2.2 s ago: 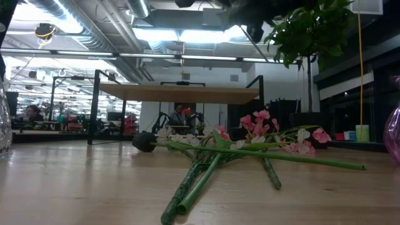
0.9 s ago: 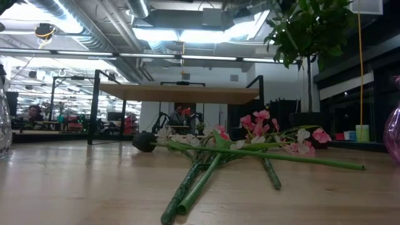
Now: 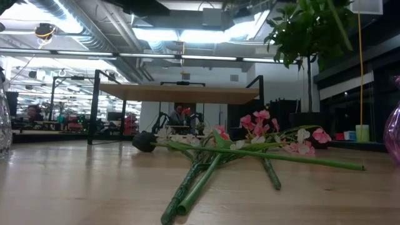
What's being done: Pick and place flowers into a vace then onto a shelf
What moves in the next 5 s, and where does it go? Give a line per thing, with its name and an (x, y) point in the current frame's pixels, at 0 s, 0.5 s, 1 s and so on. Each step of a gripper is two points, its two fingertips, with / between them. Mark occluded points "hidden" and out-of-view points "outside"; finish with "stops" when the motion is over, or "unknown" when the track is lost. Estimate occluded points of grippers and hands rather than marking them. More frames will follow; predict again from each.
flower with thin green stem: (335, 16) (374, 16) hidden hidden hidden hidden hidden hidden hidden hidden hidden

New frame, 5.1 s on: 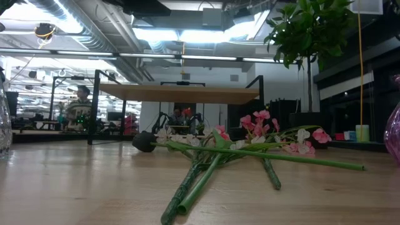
robot's left gripper: (172, 14)/(172, 14) (172, 14)/(172, 14) (172, 14)/(172, 14) (172, 15)/(171, 15) (169, 20)/(169, 20) (169, 21)/(169, 21) (168, 22)/(168, 22) (167, 25)/(167, 25) (162, 35)/(162, 35) (176, 48)/(176, 48) (188, 61)/(188, 61)
robot's right gripper: outside outside outside outside outside (392, 21)/(392, 22) (378, 8)/(378, 8) (374, 8)/(373, 9) (357, 18)/(357, 18) (352, 18)/(352, 18) (353, 19)/(352, 20)

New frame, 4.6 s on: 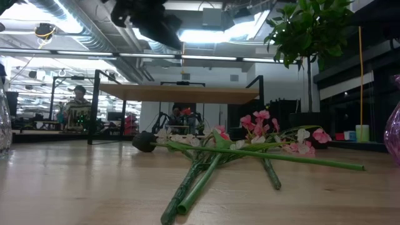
black tulip with long green stem: (233, 151) (233, 151) (233, 151) (233, 151) (233, 151) (233, 151) (231, 151) (228, 152) (217, 155) (210, 155) (214, 139)
robot's left gripper: (181, 49)/(181, 49) (188, 66)/(188, 66) (189, 69)/(182, 68) (185, 98)/(172, 97) (182, 133)/(169, 134) (178, 134)/(166, 134) (175, 145)/(163, 146) (174, 146)/(163, 147) (161, 154)/(149, 155) (158, 154)/(157, 154) (158, 135)/(157, 135)

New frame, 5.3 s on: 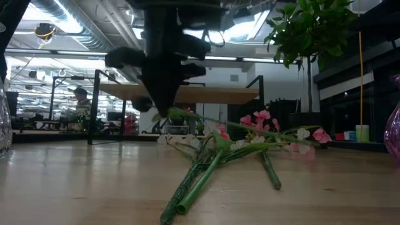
black tulip with long green stem: (219, 122) (231, 91) (251, 71) (267, 52) (281, 34) (294, 16) (301, 10) (306, 5) hidden (316, 8) (314, 19)
robot's left gripper: (165, 117)/(164, 117) (187, 91)/(187, 91) (212, 75)/(212, 75) (236, 60)/(236, 60) (257, 32)/(257, 33) (269, 8)/(269, 8) outside outside outside outside outside
robot's right gripper: (355, 24)/(355, 24) (355, 20)/(355, 20) (346, 16)/(345, 16) outside outside outside outside outside/(286, 1) outside outside (281, 8)/(281, 8)

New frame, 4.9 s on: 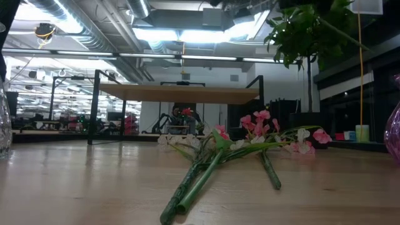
black tulip with long green stem: (317, 18) (302, 22) (266, 18) (240, 22) (236, 23) (236, 22) (241, 21) (275, 19) (315, 19) (345, 20) (372, 22)
robot's left gripper: outside outside (214, 13)/(214, 13) (204, 19)/(204, 19) (190, 7)/(190, 7) outside outside outside outside outside (197, 2)/(197, 2)
robot's right gripper: (282, 3)/(282, 3) (274, 6)/(274, 6) (250, 6)/(250, 6) (223, 7)/(223, 7) outside outside outside outside outside outside outside

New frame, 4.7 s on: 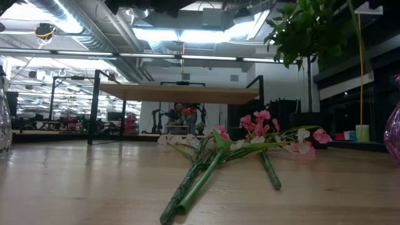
black tulip with long green stem: (355, 22) (383, 22) hidden hidden hidden hidden hidden (396, 15) (397, 14) (395, 16) (393, 17)
robot's left gripper: outside (198, 3)/(198, 2) outside outside outside outside outside stops

